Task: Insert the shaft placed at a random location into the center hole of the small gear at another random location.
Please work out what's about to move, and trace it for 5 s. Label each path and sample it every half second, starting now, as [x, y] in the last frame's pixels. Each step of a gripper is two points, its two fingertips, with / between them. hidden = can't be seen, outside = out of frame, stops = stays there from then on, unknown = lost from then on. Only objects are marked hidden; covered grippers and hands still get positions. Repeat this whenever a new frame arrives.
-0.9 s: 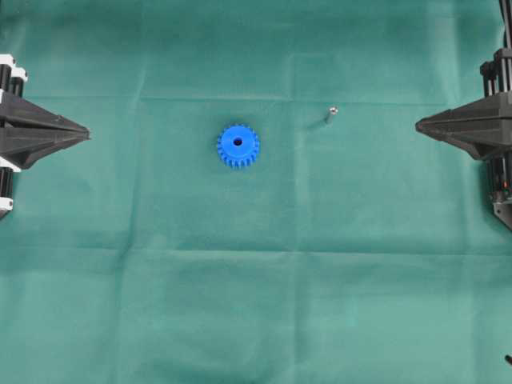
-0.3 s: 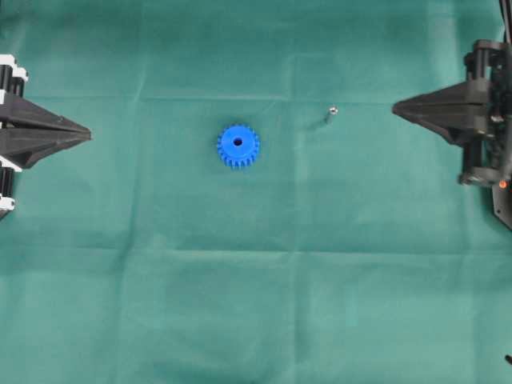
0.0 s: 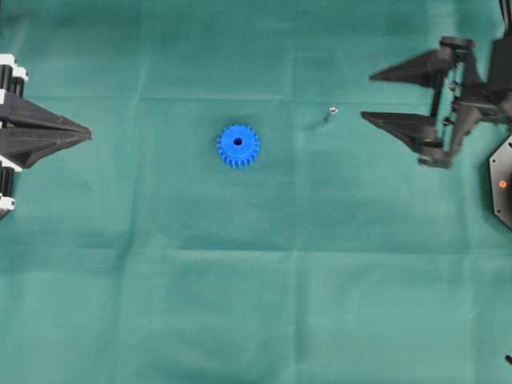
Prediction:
small metal shaft: [331, 114] [331, 114] [331, 114] [331, 114] [325, 113] [315, 112] [305, 110] [257, 122] [240, 125] [238, 131] [237, 132]
robot's right gripper: [358, 121]/[368, 72] [328, 123]/[341, 82] [324, 123]/[337, 87] [329, 108]/[331, 102] [327, 102]/[329, 96] [329, 96]/[331, 90] [301, 106]/[303, 99] [248, 119]/[249, 112] [232, 119]/[233, 112] [231, 126]/[232, 119] [230, 126]/[231, 120]

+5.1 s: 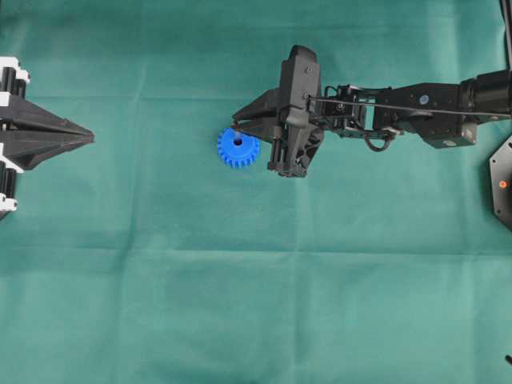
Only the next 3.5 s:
robot's right gripper: [230, 126]/[231, 120] [232, 118]/[233, 112] [231, 129]/[232, 122] [232, 134]/[233, 127] [230, 137]/[231, 130] [227, 141]/[228, 135] [226, 141]/[227, 134] [224, 151]/[229, 120]

